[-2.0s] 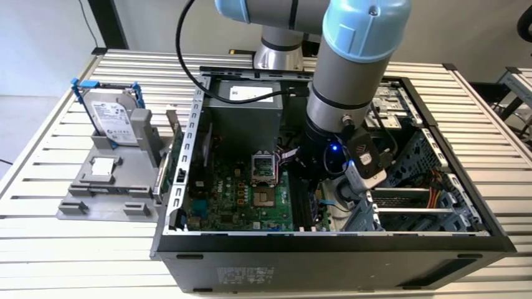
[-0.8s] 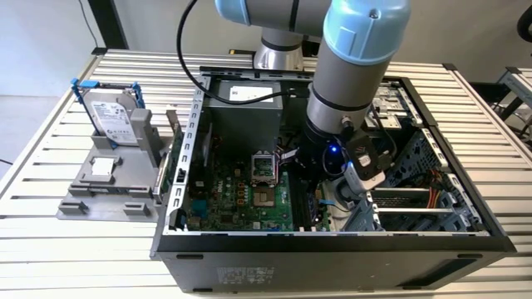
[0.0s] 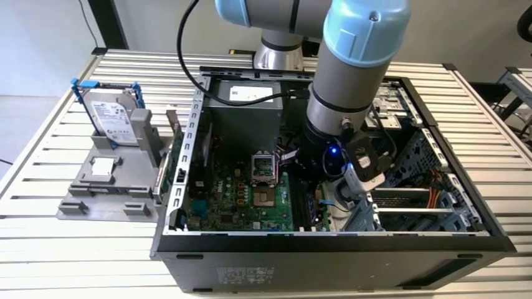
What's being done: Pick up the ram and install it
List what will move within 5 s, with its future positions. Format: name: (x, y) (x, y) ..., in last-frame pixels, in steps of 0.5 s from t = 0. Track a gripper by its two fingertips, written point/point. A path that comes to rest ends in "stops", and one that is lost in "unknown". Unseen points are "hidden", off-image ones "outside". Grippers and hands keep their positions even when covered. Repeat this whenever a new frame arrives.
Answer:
gripper: (309, 189)/(309, 189) (309, 189)/(309, 189) (309, 190)/(309, 190) (309, 190)/(309, 190) (309, 190)/(309, 190) (309, 190)/(309, 190) (333, 187)/(287, 186) (333, 186)/(288, 185) (337, 179)/(289, 179) (340, 172)/(291, 171) (342, 169)/(292, 168)

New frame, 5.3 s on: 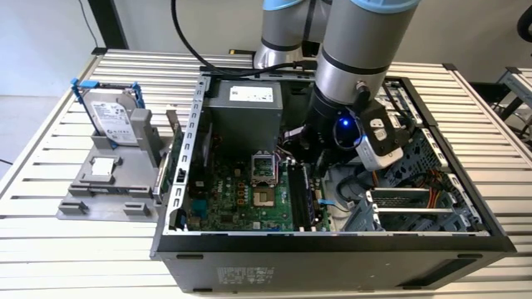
gripper: (342, 169)/(292, 168) (315, 173)/(315, 173) stops

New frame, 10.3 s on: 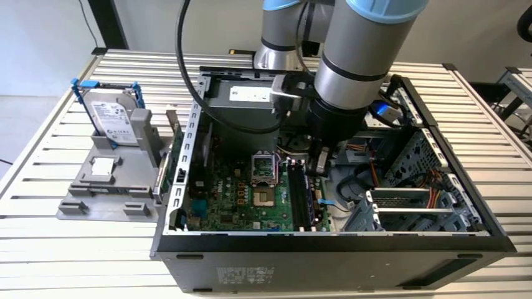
gripper: (311, 173)/(311, 173) (310, 174)/(310, 174) (311, 174)/(311, 174) (311, 174)/(311, 174) (311, 174)/(311, 174) (311, 174)/(311, 174) (311, 175)/(311, 175) (311, 176)/(311, 176) (310, 179)/(310, 179) (309, 182)/(309, 182) (309, 185)/(309, 185)

